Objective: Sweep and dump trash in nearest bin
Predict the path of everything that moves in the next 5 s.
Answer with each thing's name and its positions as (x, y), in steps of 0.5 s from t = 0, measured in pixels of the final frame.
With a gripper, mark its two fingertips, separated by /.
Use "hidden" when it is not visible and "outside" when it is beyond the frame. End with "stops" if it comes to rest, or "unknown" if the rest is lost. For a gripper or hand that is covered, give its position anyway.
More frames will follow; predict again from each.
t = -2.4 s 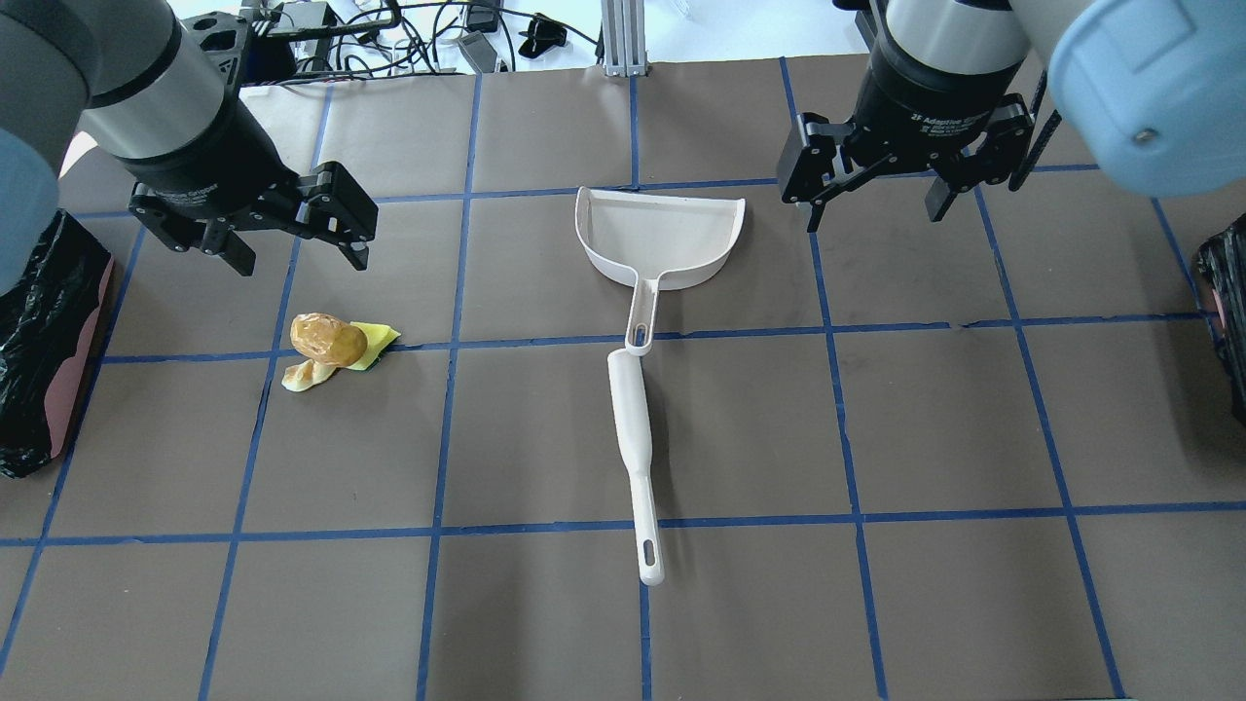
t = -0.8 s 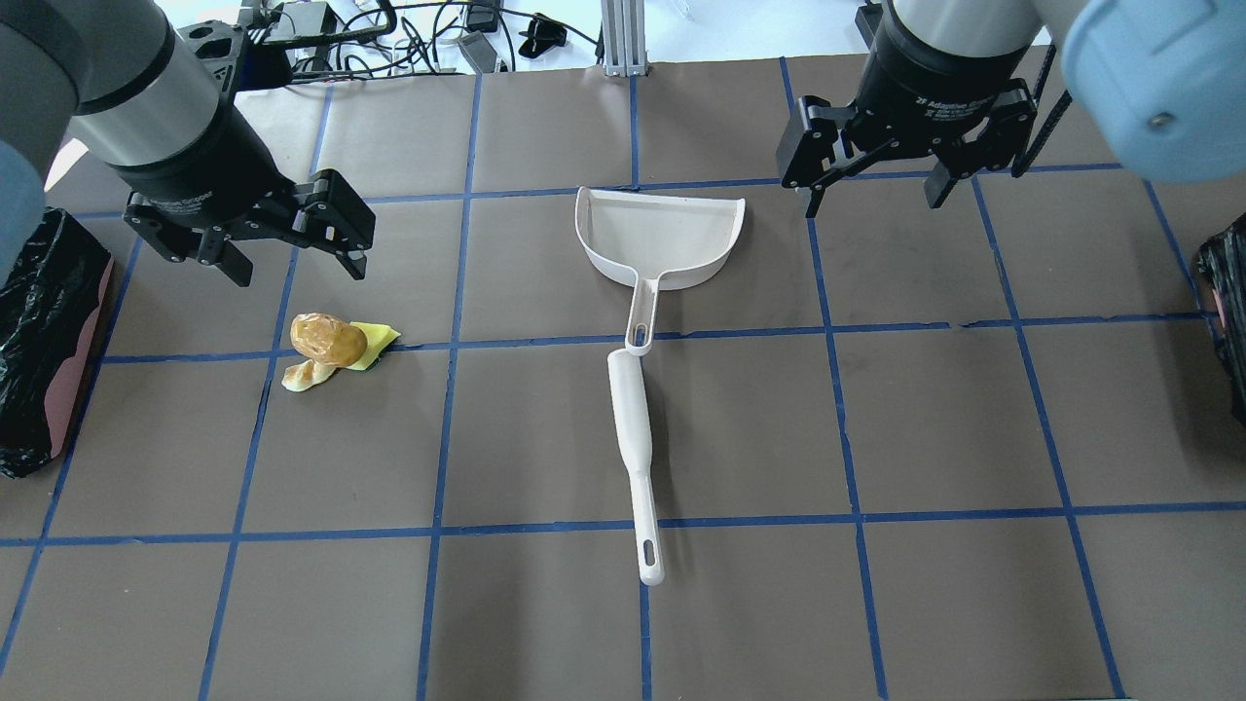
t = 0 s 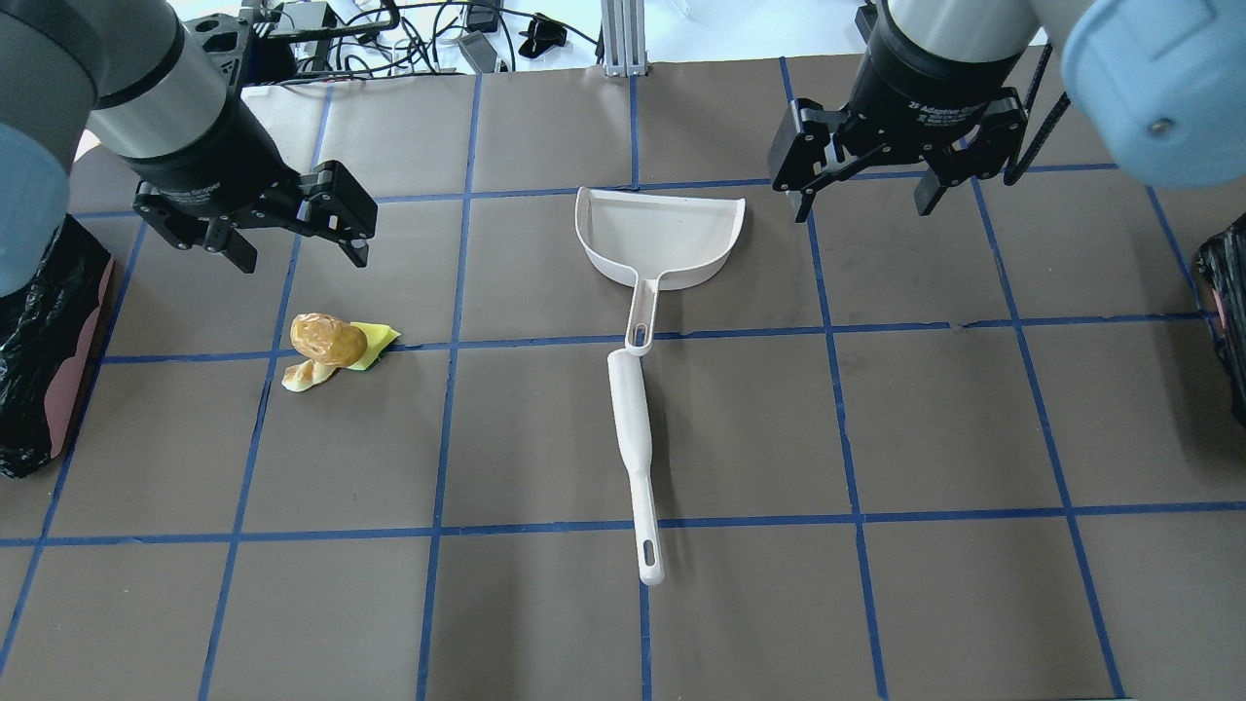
white dustpan: (658, 249) (658, 249) (658, 249) (658, 249) (658, 249) (658, 249) (658, 249) (668, 247) (671, 226) (631, 150) (431, 105)
robot's left gripper: (259, 268)/(361, 262) (292, 225)/(384, 219) (362, 194)/(448, 190) (490, 220)/(571, 220) (577, 263)/(654, 267) (607, 295)/(680, 301) (615, 321)/(685, 329) (630, 328)/(671, 334) (637, 321)/(663, 325) (570, 220)/(596, 226) (341, 162)/(365, 171)
robot's right gripper: (801, 212)/(914, 207) (768, 243)/(879, 233) (655, 398)/(757, 377) (608, 515)/(695, 489) (608, 533)/(687, 515) (612, 535)/(682, 519) (621, 535)/(674, 522) (626, 535)/(670, 524) (627, 536)/(670, 525) (636, 533)/(660, 527) (629, 523)/(652, 519)

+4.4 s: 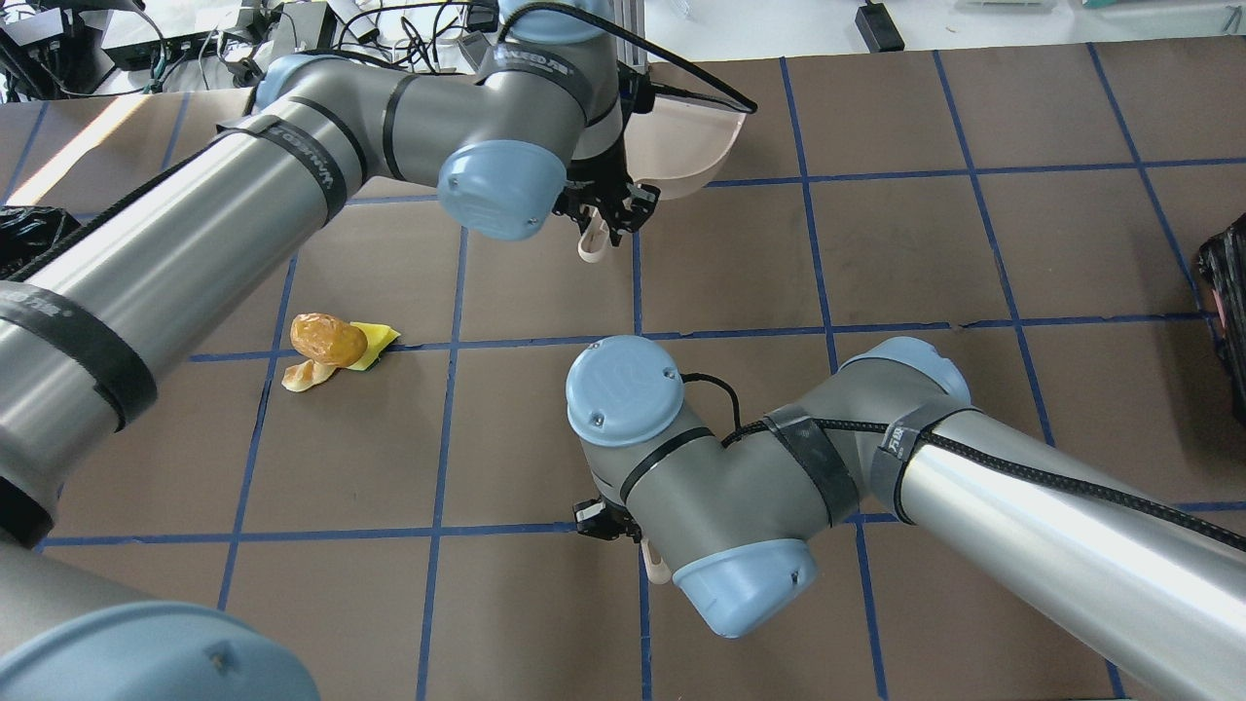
white dustpan: (656, 156) (457, 111) (333, 140) (258, 216) (190, 284) (188, 301) (186, 317) (189, 325) (199, 327) stops
white hand brush: (637, 458) (628, 446) (594, 439) (543, 433) (494, 427) (460, 416) (426, 405) (400, 403) (377, 405) (356, 404) (346, 401)
robot's left gripper: (589, 235)/(615, 241) (375, 162)/(399, 171) (151, 194)/(167, 209) (31, 254)/(33, 276) (46, 283)/(41, 305) (47, 297)/(38, 319) (37, 304)/(28, 326) (55, 310)/(45, 331) (74, 307)/(64, 328) (91, 303)/(81, 324) (80, 294)/(70, 316)
robot's right gripper: (635, 534)/(662, 527) (633, 526)/(655, 521) (588, 507)/(612, 510) (549, 503)/(570, 516) (483, 492)/(500, 509) (387, 488)/(403, 504) (366, 492)/(381, 508) (337, 486)/(352, 500) (298, 484)/(313, 498) (271, 476)/(287, 489) (262, 472)/(279, 483)

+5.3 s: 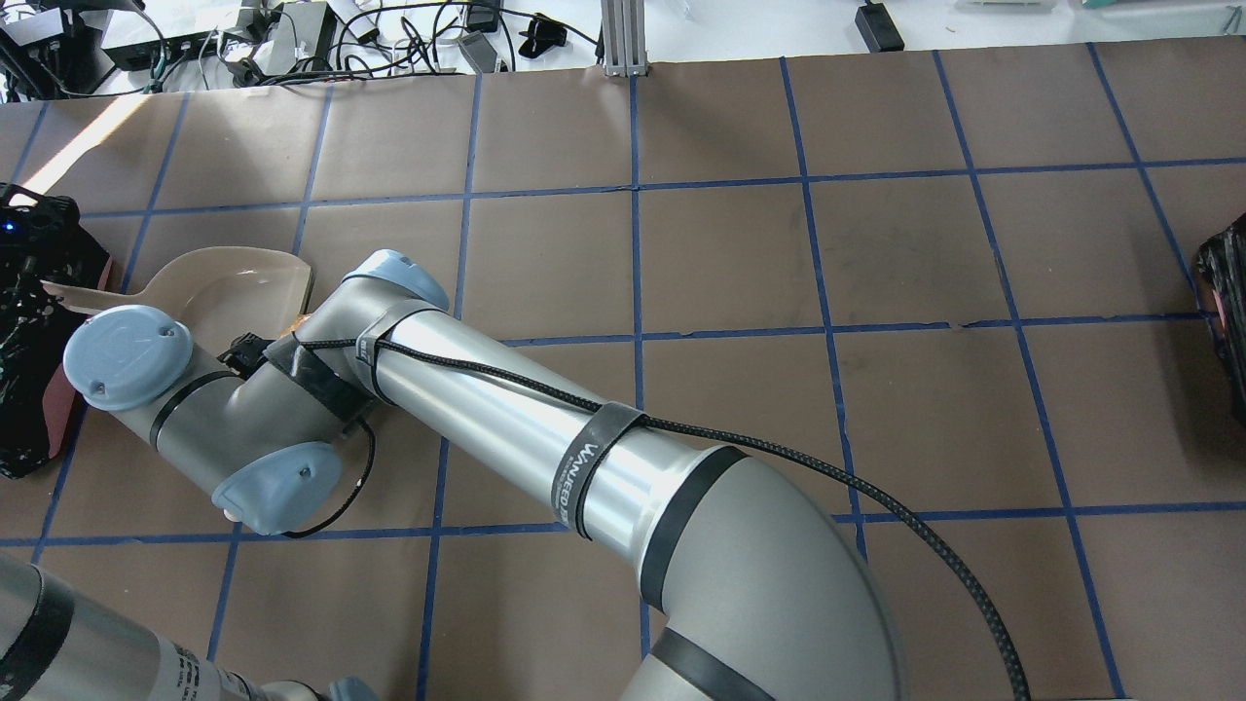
white dustpan: (200, 319) (210, 322) (217, 323) (221, 323) (229, 324) (244, 325) (259, 323) (264, 315) (185, 252) (77, 213) (16, 218)
white hand brush: (343, 399) (308, 405) (274, 401) (251, 380) (262, 375) (279, 382) (314, 374) (410, 367) (532, 403) (609, 430) (635, 452)
golden bread roll: (308, 337) (280, 331) (251, 327) (230, 325) hidden hidden hidden (303, 303) (225, 238) (97, 198) (10, 201)
yellow sponge piece: hidden hidden (291, 290) (286, 280) (294, 279) (304, 280) (315, 276) hidden (226, 192) (91, 154) (2, 158)
pale curved pastry: hidden hidden hidden (216, 356) (227, 357) (244, 358) (262, 354) (275, 341) (210, 287) (94, 250) (10, 249)
robot's left gripper: (74, 292)/(64, 314) (86, 300)/(76, 322) (92, 300)/(82, 321) (98, 298)/(88, 320) (103, 301)/(93, 322) (122, 305)/(113, 326) (144, 306)/(135, 328) (151, 300)/(142, 322) (69, 285)/(68, 308) outside outside
robot's right gripper: (260, 470)/(278, 481) (255, 476)/(275, 484) (238, 476)/(261, 480) (236, 456)/(260, 457) (256, 450)/(280, 451) (292, 458)/(315, 458) (327, 446)/(350, 445) (419, 446)/(443, 445) (537, 482)/(561, 481) (617, 509)/(641, 507) (634, 531)/(658, 530)

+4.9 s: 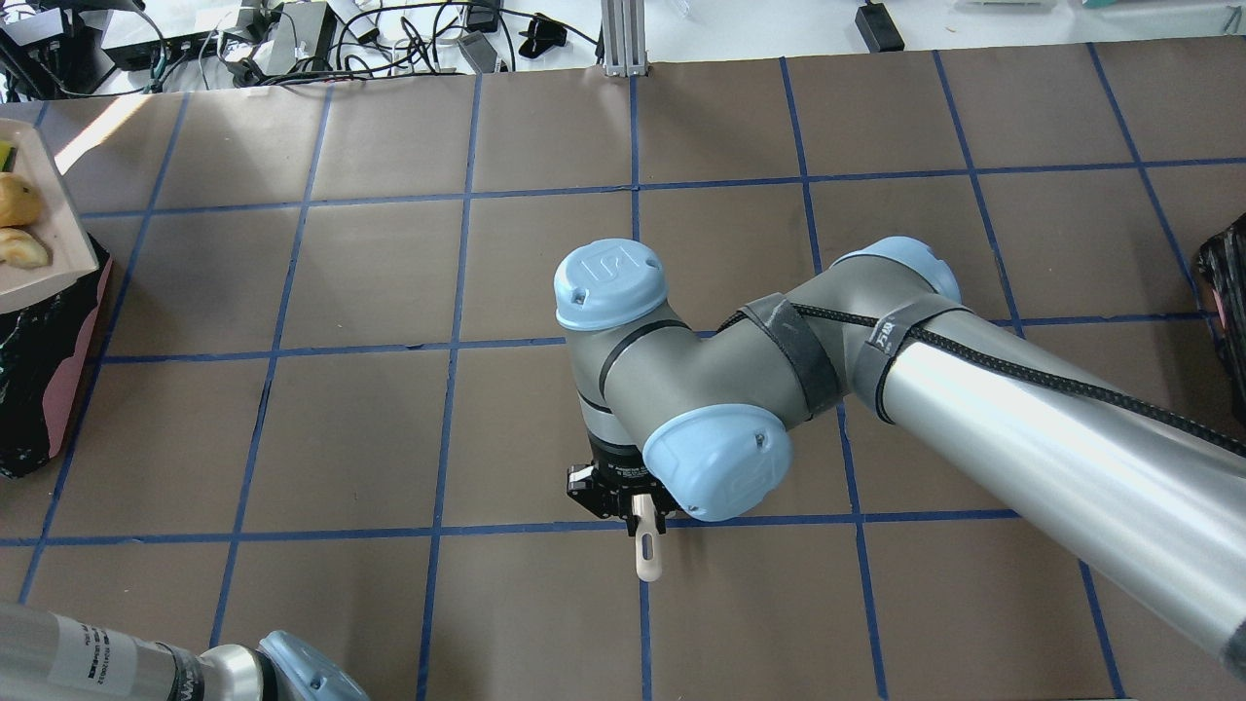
golden bread roll: (10, 201) hidden hidden hidden (2, 317) hidden hidden hidden hidden hidden hidden
pale curved pastry: (10, 249) hidden hidden hidden hidden (4, 335) stops
robot's right gripper: (634, 528)/(658, 526) (635, 534)/(659, 533) (634, 534)/(658, 532) (631, 530)/(655, 529) (631, 532)/(654, 532) (631, 532)/(655, 532) (615, 531)/(670, 530) (599, 498)/(660, 498) (568, 360)/(645, 356) (632, 209)/(732, 206) (755, 151)/(857, 148)

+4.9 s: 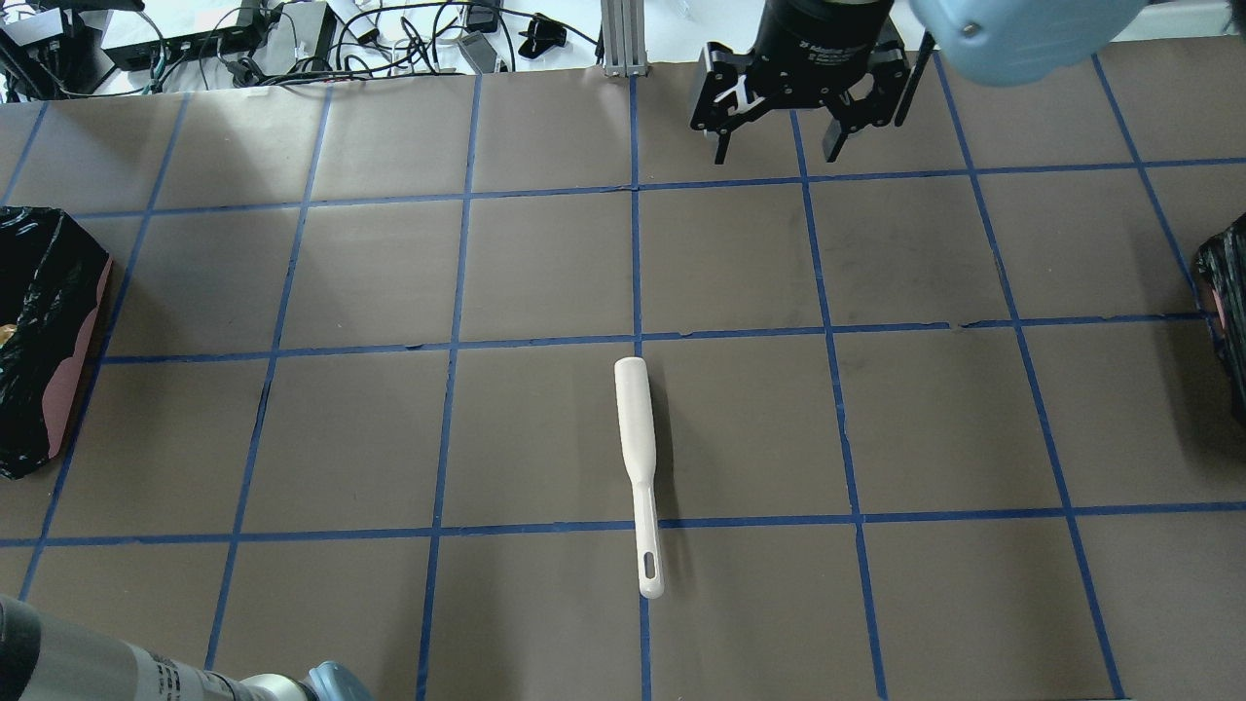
white dustpan: hidden (47, 140) (211, 115) (386, 100) (525, 128) (590, 180) (635, 228) (639, 236) (643, 243) stops
robot's left gripper: outside outside (40, 137)/(65, 157) (291, 161)/(319, 168) (463, 200)/(491, 204) (555, 242)/(581, 246) (593, 290)/(619, 292) (603, 300)/(630, 301) (612, 308)/(639, 308) (615, 312)/(656, 312) (572, 276)/(648, 275)
robot's right gripper: (726, 154)/(828, 153) (816, 176)/(920, 162) (837, 244)/(943, 228) (829, 231)/(935, 215) stops

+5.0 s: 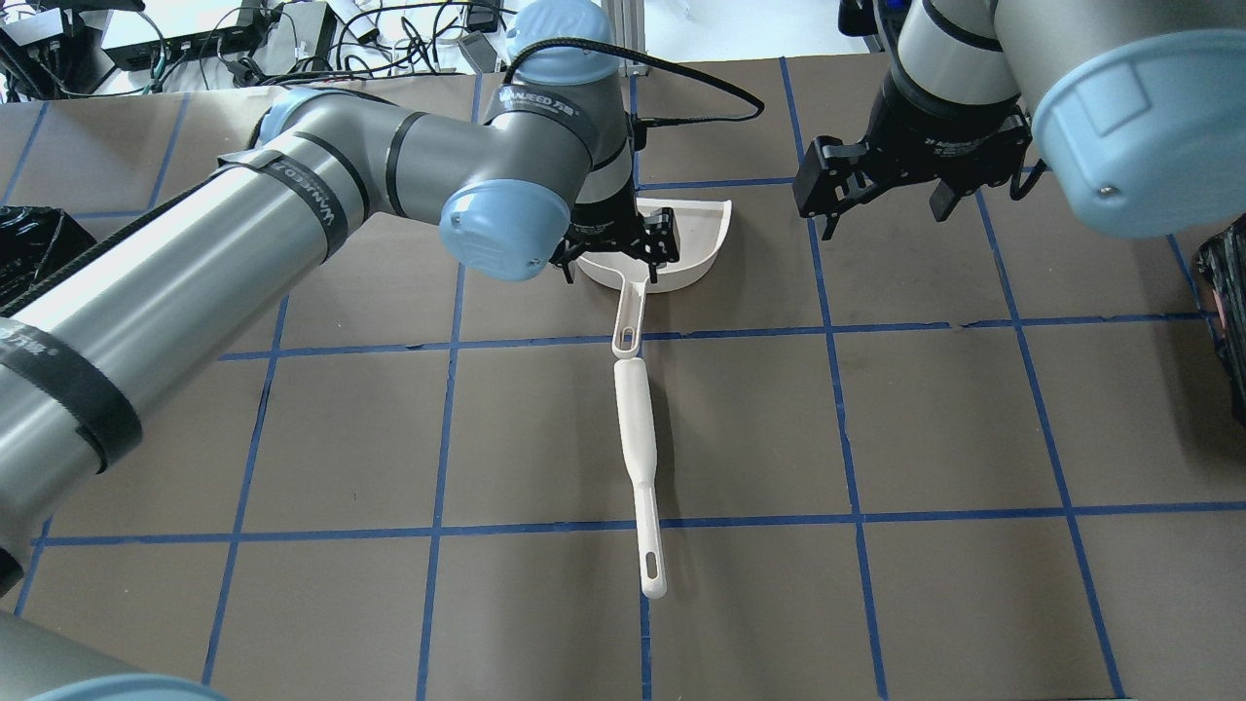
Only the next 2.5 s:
robot's left gripper: (574, 277)/(650, 276) (410, 201)/(487, 188) (168, 175)/(261, 163) (207, 206)/(305, 189) (278, 216)/(376, 206) (280, 214)/(378, 205)
robot's right gripper: (826, 229)/(931, 213) (826, 229)/(931, 213) (826, 229)/(931, 214) (826, 229)/(931, 213) (820, 212)/(925, 198) (815, 204)/(921, 192)

